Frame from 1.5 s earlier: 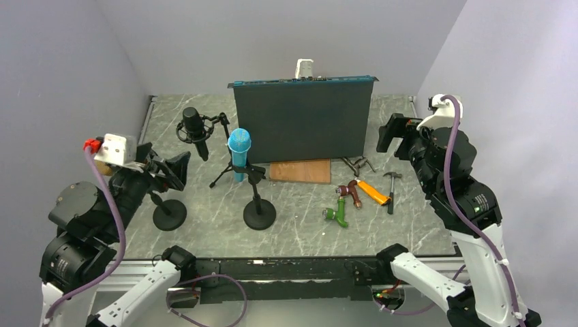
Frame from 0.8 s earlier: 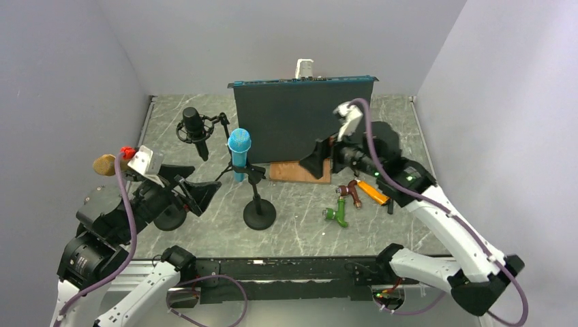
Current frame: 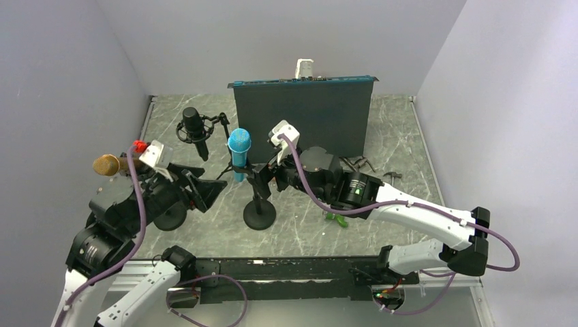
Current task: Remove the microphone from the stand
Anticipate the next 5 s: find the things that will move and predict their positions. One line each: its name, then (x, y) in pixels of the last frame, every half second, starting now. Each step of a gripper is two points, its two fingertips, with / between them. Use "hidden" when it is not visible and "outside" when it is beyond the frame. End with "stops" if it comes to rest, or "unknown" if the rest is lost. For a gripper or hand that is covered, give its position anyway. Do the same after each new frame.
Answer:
blue microphone: (239, 153) (240, 152) (240, 152) (240, 153) (237, 151) (228, 148) (213, 145) (184, 155) (199, 189) (238, 187) (253, 179)
robot's left gripper: (206, 169)/(227, 179) (230, 150)/(251, 165) (237, 140)/(256, 155) (239, 139)/(259, 156) (245, 141)/(256, 152) (240, 139)/(252, 149) (213, 131)/(227, 137) (179, 139)/(194, 145) (203, 173)/(213, 182) (248, 171)/(252, 179) (256, 161)/(258, 167)
robot's right gripper: (248, 175)/(271, 154) (246, 186)/(264, 163) (244, 184)/(261, 164) (244, 178)/(260, 161) (246, 173)/(254, 164) (246, 173)/(254, 164) (249, 176)/(257, 167) (243, 183)/(259, 164) (249, 189)/(269, 164) (248, 211)/(258, 185) (254, 194)/(260, 185)

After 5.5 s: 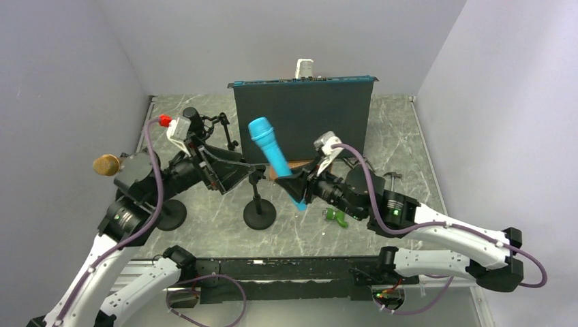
blue microphone: (276, 162) (378, 125) (390, 144) (395, 147) (394, 145) stops
robot's left gripper: (242, 155)/(254, 165) (194, 159)/(217, 169) (182, 170)/(206, 181) (188, 173)/(210, 185) (191, 176)/(212, 187) (192, 177)/(213, 188) (192, 177)/(213, 188) (206, 177)/(225, 187) (220, 173)/(239, 183) stops
robot's right gripper: (279, 175)/(285, 169) (371, 135)/(380, 137) (387, 141)/(395, 144) (387, 150)/(393, 153) (388, 148)/(392, 152) (384, 143)/(391, 150) (380, 141)/(395, 154) (380, 130)/(401, 145) (310, 153)/(330, 151) (259, 173)/(268, 162) (245, 168)/(257, 157)

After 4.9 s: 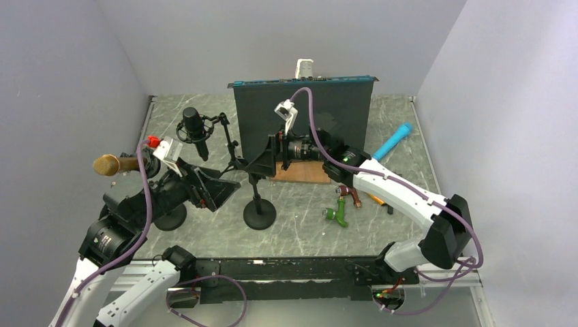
black round-base stand with clip: (258, 201) (258, 201) (258, 202) (258, 205) (258, 205) (258, 205) (258, 205) (271, 202) (291, 201) stops
robot's left gripper: (222, 171)/(240, 181) (221, 170)/(241, 178) (217, 170)/(238, 178) (218, 170)/(239, 178) (220, 176)/(240, 183) (228, 202)/(247, 204) (236, 216)/(244, 213) (254, 210)/(259, 208) (276, 212)/(286, 210) (238, 192)/(260, 191) (196, 141)/(227, 143)
robot's right gripper: (246, 168)/(257, 157) (243, 170)/(249, 163) (246, 179)/(251, 174) (246, 188)/(252, 184) (248, 199)/(264, 189) (261, 178)/(280, 165) (286, 177)/(307, 166) (294, 186)/(314, 175) (293, 186)/(314, 176) (289, 177)/(311, 167) (274, 171)/(297, 161)

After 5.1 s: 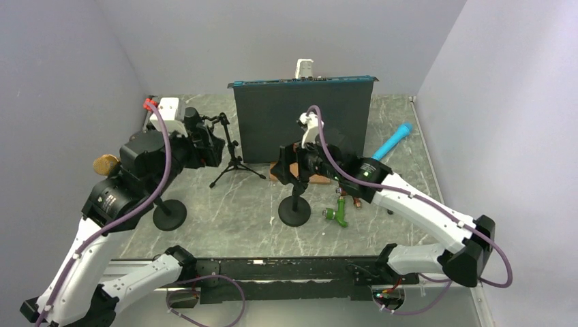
black microphone: (195, 132) (195, 132) (195, 132) (195, 132) (195, 139) (199, 169) (204, 174) (207, 175) (196, 163) (166, 137) (170, 135)
black tripod stand with shock mount: (224, 148) (224, 148) (224, 148) (224, 148) (224, 154) (228, 181) (232, 186) (233, 188) (231, 188) stops
robot's left gripper: (194, 138)/(225, 140) (176, 151)/(206, 152) (166, 175)/(192, 176) (163, 179)/(189, 181) (162, 179)/(189, 181) (172, 174)/(199, 177) (188, 161)/(214, 166) (200, 162)/(216, 165) (194, 149)/(210, 154) (153, 122)/(170, 129) (156, 121)/(172, 127)
robot's right gripper: (272, 169)/(295, 158) (238, 147)/(262, 135) (220, 142)/(234, 133) (219, 134)/(225, 130) (220, 136)/(222, 135) (224, 164)/(225, 162) (229, 171)/(231, 169) (229, 171)/(230, 170) (227, 173)/(228, 171) (225, 174)/(226, 172) (225, 194)/(240, 176)

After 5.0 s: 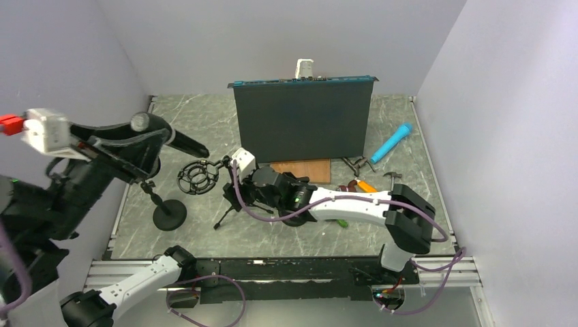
black microphone: (169, 135) (199, 147) (228, 162) (252, 163) (278, 153) (331, 136) (386, 145) (400, 151) stops
robot's left gripper: (153, 120)/(168, 126) (188, 128)/(200, 135) (224, 144)/(233, 153) (236, 152)/(243, 160) (223, 146)/(239, 163) (205, 147)/(225, 163) (210, 153)/(231, 168) (208, 162)/(227, 176) (209, 163)/(228, 177) (205, 165)/(226, 176) (209, 169)/(230, 179)
robot's right gripper: (224, 193)/(239, 177) (236, 184)/(254, 160) (235, 187)/(248, 163) (238, 184)/(243, 173) (247, 179)/(253, 169) (334, 128)/(346, 126) (398, 129)/(407, 134) (402, 144)/(408, 150) (403, 146)/(408, 152) (400, 147)/(405, 153) (395, 147)/(407, 161)

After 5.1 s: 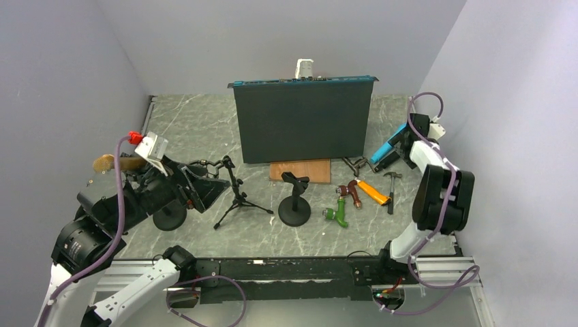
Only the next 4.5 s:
black tripod stand with shock mount: (228, 190) (228, 190) (228, 190) (228, 190) (228, 190) (226, 192) (217, 204) stops
robot's left gripper: (209, 169)/(230, 180) (209, 169)/(230, 180) (198, 168)/(222, 178) (192, 172)/(217, 182) (187, 175)/(213, 184) (188, 176)/(213, 185) (189, 177)/(214, 186) (187, 180)/(212, 189) (188, 178)/(214, 186) (187, 176)/(214, 184)
robot's right gripper: (397, 146)/(410, 161) (365, 133)/(385, 144) (290, 147)/(311, 135) (244, 187)/(247, 164) (223, 184)/(223, 167) (217, 174)/(218, 171) (215, 186)/(217, 184) (211, 196)/(233, 181) (226, 219)/(241, 191) (239, 200)/(244, 179)

